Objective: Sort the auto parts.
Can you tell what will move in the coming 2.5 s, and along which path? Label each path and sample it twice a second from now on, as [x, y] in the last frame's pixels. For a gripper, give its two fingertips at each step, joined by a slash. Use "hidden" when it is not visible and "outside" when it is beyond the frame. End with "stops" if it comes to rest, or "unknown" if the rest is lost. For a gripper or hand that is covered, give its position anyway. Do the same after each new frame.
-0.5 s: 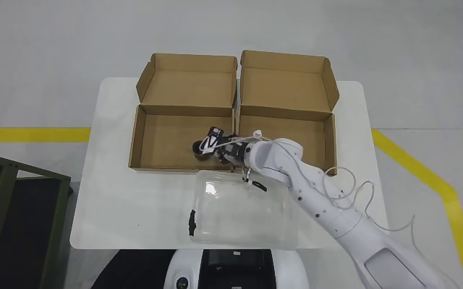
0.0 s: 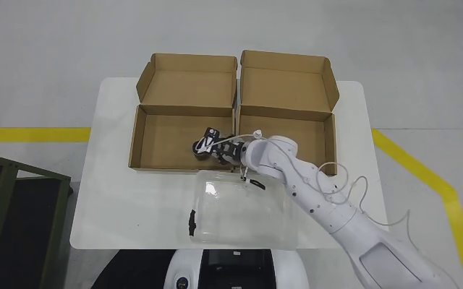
robot's right gripper: [211, 151]/[215, 140] [207, 155]/[216, 134] [202, 154]/[217, 118] [224, 148]/[254, 105] [284, 154]/[327, 117] [306, 172]/[352, 145]

